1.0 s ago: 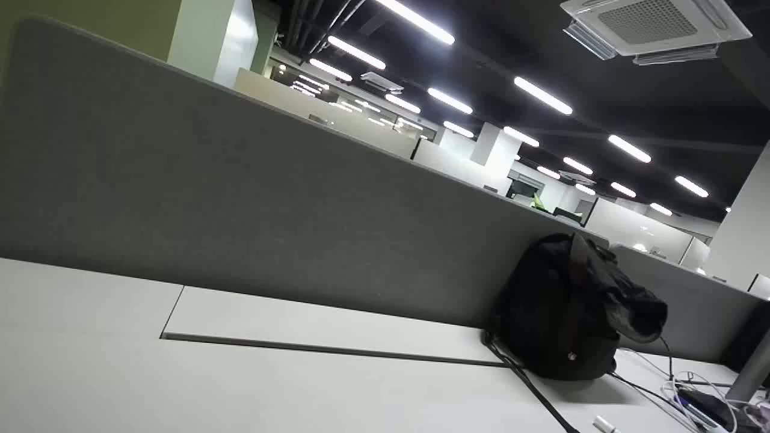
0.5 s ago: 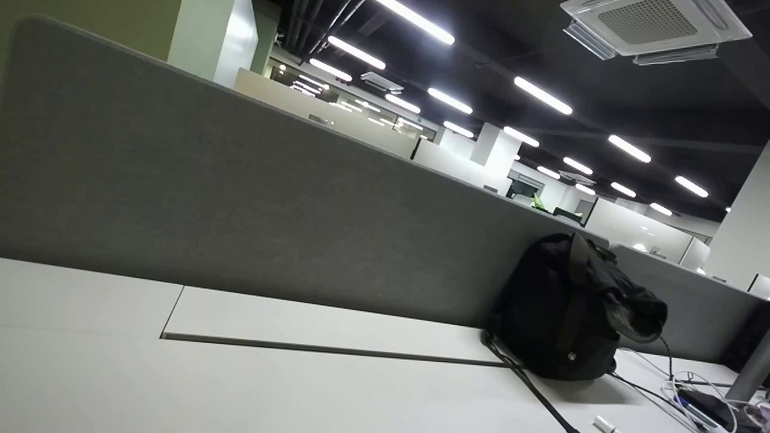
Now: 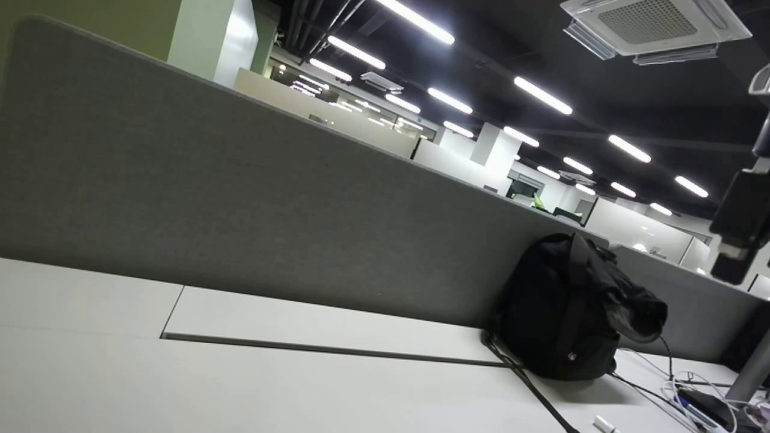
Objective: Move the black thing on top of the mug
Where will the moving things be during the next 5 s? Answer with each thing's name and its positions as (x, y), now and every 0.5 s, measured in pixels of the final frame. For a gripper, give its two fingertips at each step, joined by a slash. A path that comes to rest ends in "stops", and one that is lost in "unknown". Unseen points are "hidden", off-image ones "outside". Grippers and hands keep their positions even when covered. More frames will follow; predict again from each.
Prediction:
black two-finger robot gripper: (725, 281)/(769, 306) (711, 380)/(769, 400) (702, 402)/(758, 420) (697, 419)/(745, 432) outside outside outside outside outside outside outside

